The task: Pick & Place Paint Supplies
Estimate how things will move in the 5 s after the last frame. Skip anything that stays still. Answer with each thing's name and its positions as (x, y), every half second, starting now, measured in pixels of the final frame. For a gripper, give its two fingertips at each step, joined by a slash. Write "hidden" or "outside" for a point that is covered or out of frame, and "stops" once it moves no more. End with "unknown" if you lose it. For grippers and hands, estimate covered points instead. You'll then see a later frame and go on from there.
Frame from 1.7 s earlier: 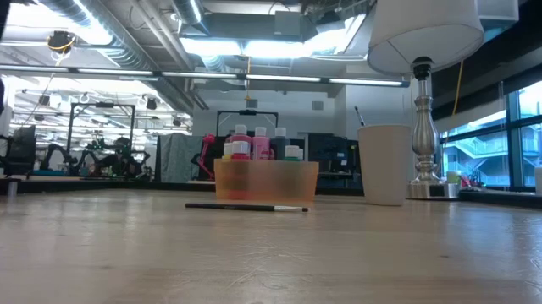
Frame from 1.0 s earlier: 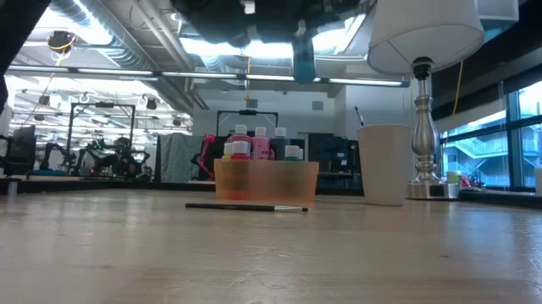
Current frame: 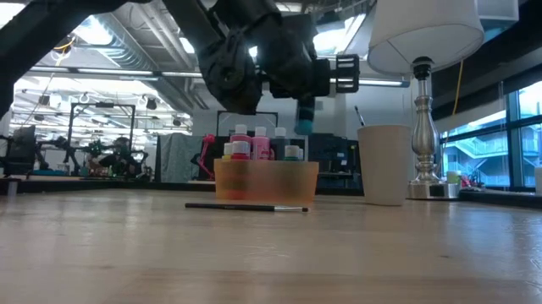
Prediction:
blue paint bottle: (306, 113) (300, 123) (293, 132) (287, 141) (285, 146) (286, 154) (289, 163) (291, 167) (295, 168) (298, 168) (300, 167)
robot's left gripper: (302, 86)/(313, 86) (292, 101)/(303, 101) (292, 103)/(303, 103) (287, 110)/(298, 110) (285, 118)/(295, 119) (285, 124)/(296, 124) (291, 125)/(302, 126) (297, 130)/(308, 131) (304, 134)/(316, 134) (306, 139)/(319, 139) (309, 143)/(325, 144)

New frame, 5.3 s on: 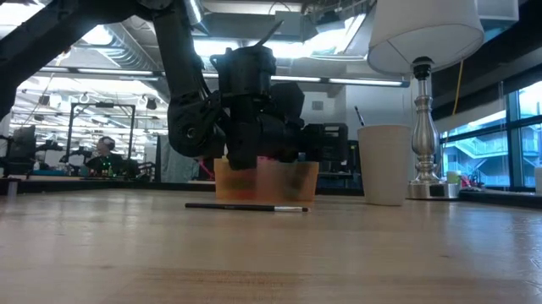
robot's left gripper: (304, 144)/(320, 144) (301, 144)/(317, 145) (301, 143)/(317, 144) (302, 138)/(319, 139) (300, 99)/(318, 97) outside outside outside outside outside outside
robot's right gripper: outside outside outside outside outside outside outside outside (331, 55)/(331, 55) outside outside

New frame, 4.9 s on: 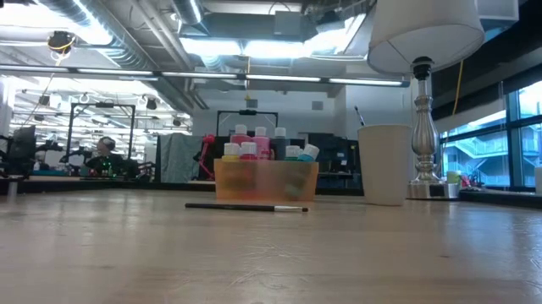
robot's left gripper: outside outside outside (47, 18)/(47, 18) outside (100, 2)/(100, 2) (108, 8)/(107, 8) (112, 8)/(112, 8) (115, 7)/(115, 7) stops
robot's right gripper: outside outside outside outside/(324, 18) (290, 90)/(298, 108) (301, 137)/(298, 143) (310, 177)/(300, 181) (307, 185)/(302, 187) (311, 196)/(304, 196) (298, 196)/(293, 196) (308, 211)/(302, 209)

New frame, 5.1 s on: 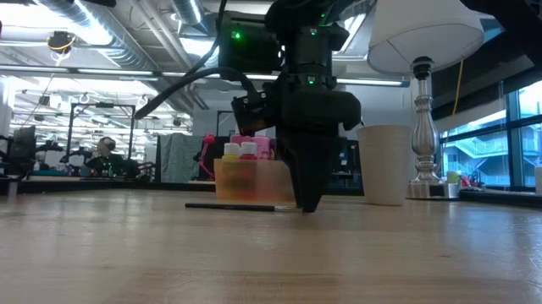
black paintbrush: (246, 208) (246, 208) (246, 208) (246, 208) (246, 208) (246, 208) (246, 208) (245, 207) (252, 184) (273, 126) hidden
robot's left gripper: (117, 6)/(117, 6) (117, 6)/(117, 6) (117, 6)/(117, 6) (116, 7)/(115, 7) (114, 7)/(114, 7) (114, 7)/(114, 7) (114, 7)/(114, 7) (114, 7)/(114, 7) (115, 7)/(115, 7) (113, 7)/(113, 7) outside
robot's right gripper: (307, 211)/(301, 209) (301, 211)/(295, 208) (307, 224)/(300, 218) (310, 225)/(304, 219) (313, 225)/(308, 220) (315, 224)/(311, 221) (314, 224)/(310, 221) (311, 227)/(311, 227) (309, 216)/(309, 216) (333, 177)/(333, 177) outside

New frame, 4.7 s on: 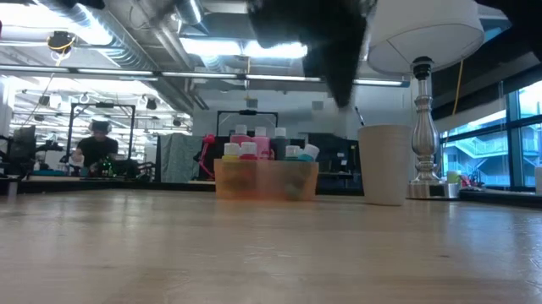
black paintbrush: (281, 103) hidden hidden hidden hidden hidden hidden hidden hidden hidden (374, 32)
robot's left gripper: (108, 8)/(108, 8) outside outside outside outside outside outside outside outside outside outside
robot's right gripper: (347, 116)/(347, 116) outside outside outside outside outside outside outside outside outside (397, 24)/(397, 24)

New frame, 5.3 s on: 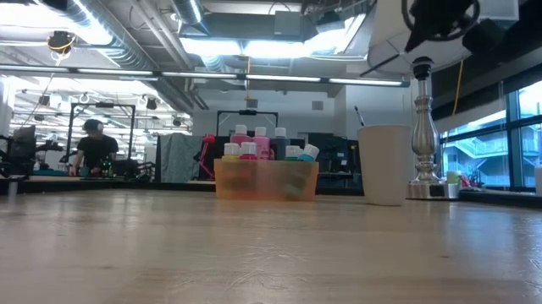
black paintbrush: (388, 61) (398, 89) (404, 113) (402, 122) (398, 126) (392, 129) (389, 140) (385, 160) stops
robot's right gripper: (407, 48)/(407, 48) (420, 76)/(420, 76) (426, 86)/(426, 86) (421, 95)/(421, 95) (411, 94)/(411, 94) (409, 104)/(409, 104) (412, 104)/(411, 104) (400, 96)/(395, 95) (364, 40)/(357, 31) outside outside

